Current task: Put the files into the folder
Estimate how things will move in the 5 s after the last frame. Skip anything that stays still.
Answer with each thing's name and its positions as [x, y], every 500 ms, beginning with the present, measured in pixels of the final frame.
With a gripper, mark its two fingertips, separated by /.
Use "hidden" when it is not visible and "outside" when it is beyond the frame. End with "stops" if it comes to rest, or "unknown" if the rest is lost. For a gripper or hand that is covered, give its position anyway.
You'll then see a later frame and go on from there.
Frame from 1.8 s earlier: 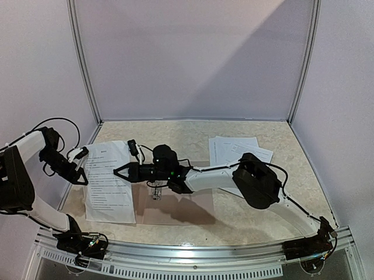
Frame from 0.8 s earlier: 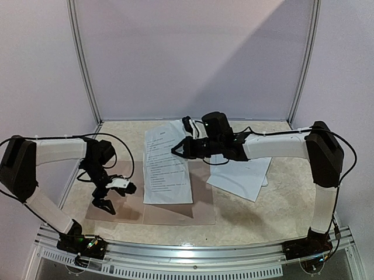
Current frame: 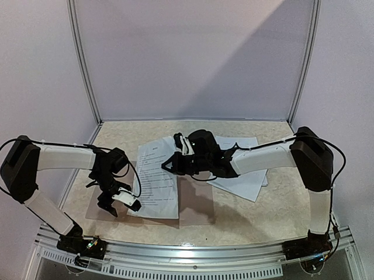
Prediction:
densely printed white sheet: [156, 178] [147, 183] [138, 185] [135, 186] [133, 187] [130, 185] [130, 181] [120, 181] [118, 186] stops
robot's left gripper: [127, 203]/[115, 217] [124, 199]/[115, 214] [88, 181]/[91, 191] [79, 194]/[83, 203] [82, 196]/[85, 204] [85, 196]/[87, 204] stops
robot's right gripper: [162, 167]/[162, 167] [156, 174]/[156, 174] [147, 175]/[147, 175] [141, 181]/[147, 183] [148, 191]/[148, 191] [142, 189]/[142, 189] [143, 184]/[143, 184] [132, 188]/[132, 188] [129, 192]/[129, 192] [131, 195]/[131, 195] [130, 193]/[130, 193]

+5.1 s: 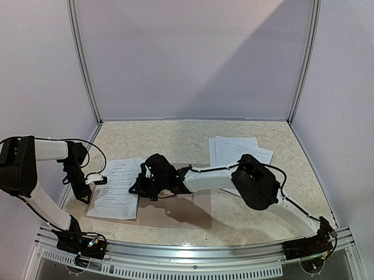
densely printed white sheet: [116, 188] [117, 189] [117, 189] [117, 189] [117, 189] [132, 191] [145, 194] stops
sparsely printed white sheet: [242, 168] [242, 168] [242, 168] [242, 168] [242, 168] [248, 167] [256, 164] stops
open brown folder with metal clip: [148, 194] [148, 194] [148, 194] [148, 194] [148, 194] [164, 193] [178, 193] stops
stack of printed papers: [237, 162] [237, 162] [237, 162] [237, 162] [237, 162] [241, 160] [246, 157] stops
robot's left gripper: [86, 196]/[89, 203] [88, 193]/[90, 199] [87, 186]/[91, 192] [83, 182]/[88, 187] [84, 182]/[89, 188] [84, 183]/[89, 189] [98, 186]/[103, 192] [110, 202]/[112, 211] [115, 206]/[115, 215] stops
robot's right gripper: [129, 192]/[130, 193] [130, 191]/[138, 195] [140, 184]/[152, 185] [147, 180]/[166, 178] [146, 188]/[163, 182] [164, 189]/[180, 180] [171, 188]/[186, 178] [166, 198]/[176, 197] [167, 201]/[174, 202] [170, 206]/[172, 206] [168, 212]/[168, 212]

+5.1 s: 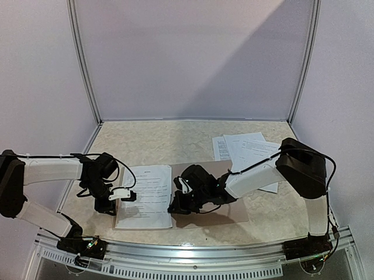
sparsely printed white sheet: [256, 164] [256, 164] [256, 164] [256, 164] [256, 164] [256, 164] [257, 156] [260, 142] [217, 148] [159, 180] [160, 172]
robot's left gripper: [115, 206]/[115, 215] [115, 206]/[115, 216] [115, 206]/[115, 216] [115, 206]/[115, 216] [115, 206]/[115, 216] [115, 206]/[115, 216] [115, 206]/[115, 216] [117, 178]/[121, 199] [114, 144]/[119, 163] [120, 153]/[118, 173] [122, 151]/[122, 171]
robot's right gripper: [168, 212]/[168, 212] [164, 210]/[168, 211] [179, 179]/[193, 180] [277, 179]/[291, 189] [274, 169]/[283, 181] [270, 171]/[276, 182] [270, 178]/[271, 180] [275, 143]/[275, 143] [187, 148]/[187, 148] [183, 184]/[183, 184] [189, 178]/[189, 178]

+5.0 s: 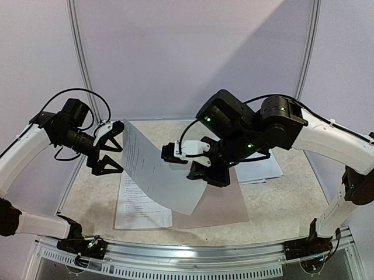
sparsely printed white sheet: [160, 171] [163, 169] [159, 169] [150, 167] [148, 167] [147, 169] [154, 167] [177, 161] [175, 172] [170, 181] [167, 185]
robot's left gripper: [122, 150]/[122, 170] [126, 141]/[128, 160] [131, 150]/[130, 156] [122, 157]/[122, 157] [121, 160]/[121, 161] [119, 163]/[119, 163] [119, 154]/[117, 169] [103, 178]/[107, 198] [101, 198]/[105, 214] [107, 204]/[110, 216] [108, 205]/[111, 216]
robot's right gripper: [190, 178]/[190, 177] [191, 176]/[191, 176] [192, 174]/[192, 174] [192, 181]/[199, 149] [162, 173]/[172, 149] [163, 165]/[166, 154] [161, 162]/[161, 161] [178, 155]/[178, 155] [180, 166]/[180, 166] [173, 175]/[173, 175] [172, 183]/[172, 183]

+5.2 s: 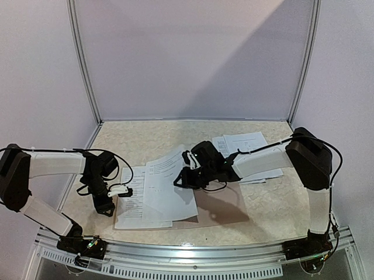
densely printed white sheet: [144, 196] [144, 196] [144, 196] [144, 196] [144, 196] [144, 197] [144, 202] [144, 204] [144, 204] stops
sparsely printed white sheet: [169, 186] [167, 186] [164, 184] [157, 181] [149, 188] [144, 192] [143, 199] [143, 201] [142, 202] stops
robot's left gripper: [108, 205]/[111, 216] [108, 205]/[112, 216] [109, 205]/[112, 215] [109, 205]/[112, 215] [109, 205]/[112, 215] [109, 205]/[112, 215] [109, 205]/[112, 215] [111, 193]/[115, 202] [110, 186]/[113, 189] stops
robot's right gripper: [174, 184]/[179, 184] [182, 187]/[183, 187] [176, 184]/[176, 184] [167, 179]/[167, 180] [159, 184]/[159, 184] [154, 190]/[154, 190] [155, 199]/[157, 199] [163, 196]/[163, 196] [162, 198]/[162, 198] [160, 200]/[162, 200] [163, 193]/[164, 193]

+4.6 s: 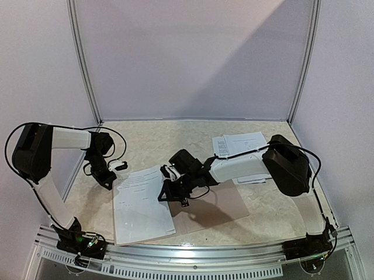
robot's left gripper: [110, 189]/[110, 189] [111, 189]/[111, 189] [111, 189]/[111, 189] [110, 167]/[115, 172] [126, 170]/[129, 173] [128, 174]/[132, 178] [127, 178]/[130, 181] [123, 182]/[125, 185] [121, 181]/[124, 185] [121, 169]/[126, 175] [115, 159]/[122, 171]
robot's right gripper: [160, 199]/[163, 200] [162, 194]/[163, 194] [162, 199]/[163, 199] [165, 189]/[175, 186] [148, 247]/[147, 228] [149, 247]/[146, 234] [147, 245]/[146, 236] [146, 244]/[146, 236] [146, 244]/[146, 234] [134, 222]/[136, 206] [212, 147]/[230, 143]

